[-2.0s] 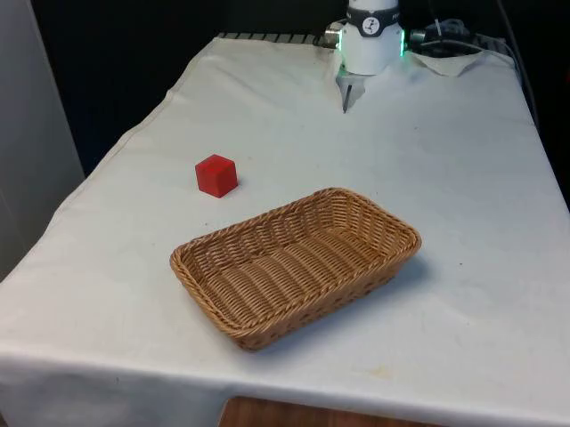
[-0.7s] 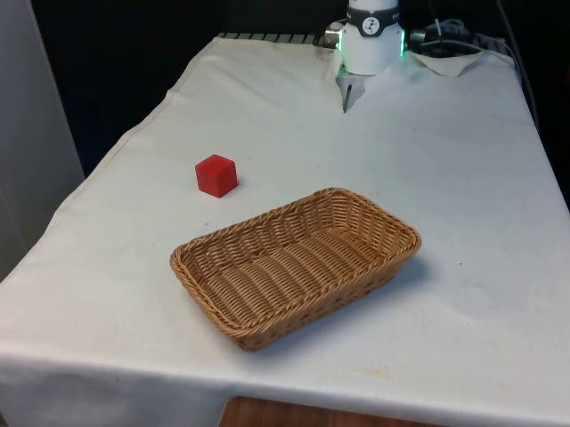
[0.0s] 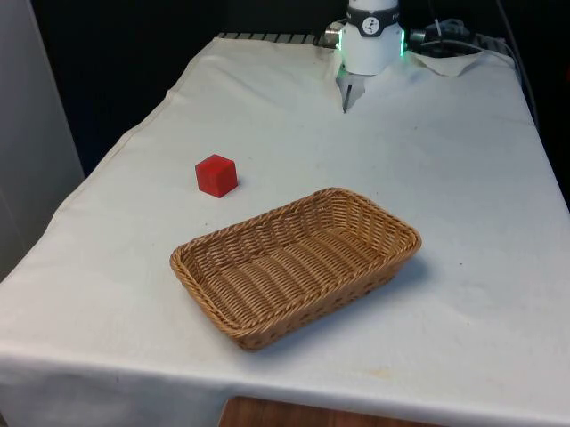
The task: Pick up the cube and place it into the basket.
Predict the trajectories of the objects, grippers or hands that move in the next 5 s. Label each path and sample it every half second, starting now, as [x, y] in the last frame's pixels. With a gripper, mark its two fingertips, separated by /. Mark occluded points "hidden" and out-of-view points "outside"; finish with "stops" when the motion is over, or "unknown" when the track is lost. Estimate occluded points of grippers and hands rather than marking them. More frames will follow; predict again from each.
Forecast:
black robot gripper: outside outside outside [255, 44]/[313, 53] [236, 55]/[291, 65] [227, 65]/[279, 76] [220, 75]/[270, 86] [215, 92]/[264, 102] [212, 109]/[263, 118] [202, 123]/[251, 135] [195, 136]/[240, 151]

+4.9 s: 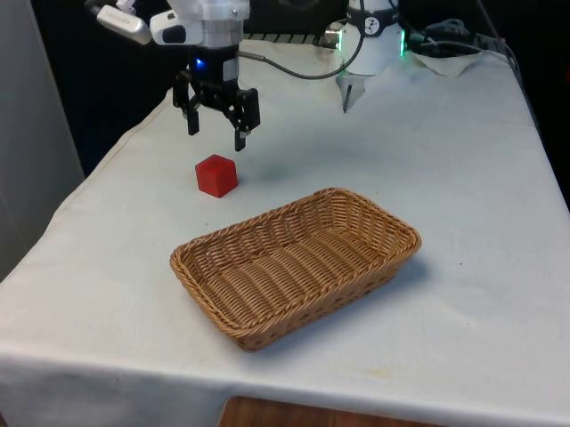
red cube: [216, 175] [216, 175] [216, 175] [216, 175] [216, 175] [216, 175] [218, 176] [221, 175] [214, 158] [206, 142] [197, 124]
black robot gripper: [193, 133]/[240, 149] [199, 146]/[244, 160] [206, 161]/[248, 174] [206, 165]/[249, 181] [205, 167]/[249, 183] [205, 167]/[248, 183] [207, 169]/[245, 185] [209, 170]/[238, 183] [202, 154]/[232, 167] [193, 137]/[225, 150] [183, 120]/[216, 132]

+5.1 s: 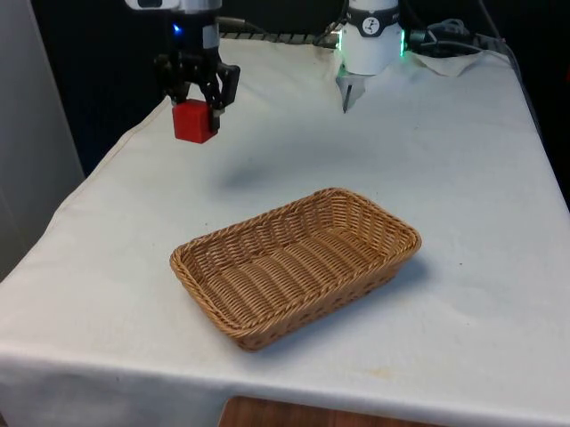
red cube: [195, 121] [192, 104] [197, 93] [212, 89] [229, 87] [241, 88] [254, 95] [268, 115] [283, 135] [294, 157] [291, 186]
black robot gripper: [181, 117]/[215, 129] [178, 101]/[211, 112] [183, 90]/[218, 102] [196, 85]/[231, 98] [212, 84]/[248, 98] [223, 86]/[262, 99] [234, 100]/[276, 106] [248, 120]/[290, 125] [262, 140]/[305, 145] [272, 162]/[316, 166] [268, 192]/[313, 194]

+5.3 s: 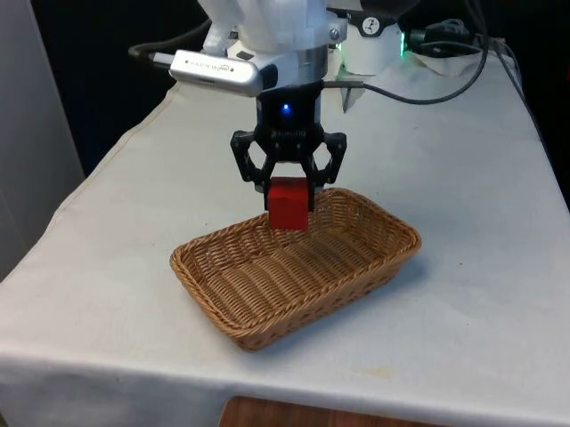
red cube: [289, 204] [288, 226] [286, 248] [281, 262] stops
black robot gripper: [266, 209]/[312, 211] [265, 232]/[310, 234] [262, 250]/[311, 252] [253, 247]/[320, 250] [249, 234]/[322, 238] [246, 209]/[322, 211] [247, 185]/[323, 186] [250, 159]/[326, 159] [255, 135]/[330, 133] [261, 117]/[334, 115] [267, 97]/[339, 92]

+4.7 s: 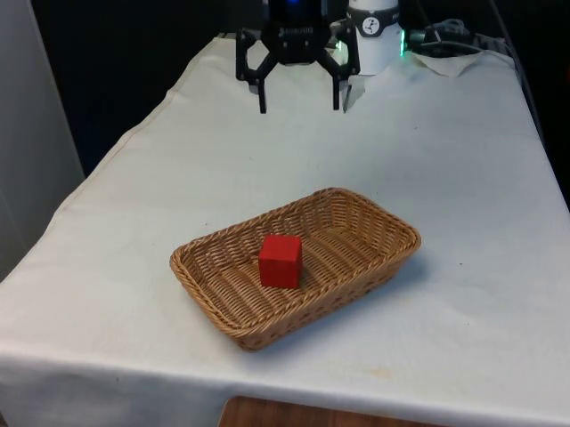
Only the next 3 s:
black robot gripper: [263, 112]/[336, 109] [270, 86]/[341, 81] [279, 68]/[346, 61] [281, 50]/[346, 43] [278, 35]/[343, 28] [281, 28]/[346, 21] [284, 23]/[348, 17]

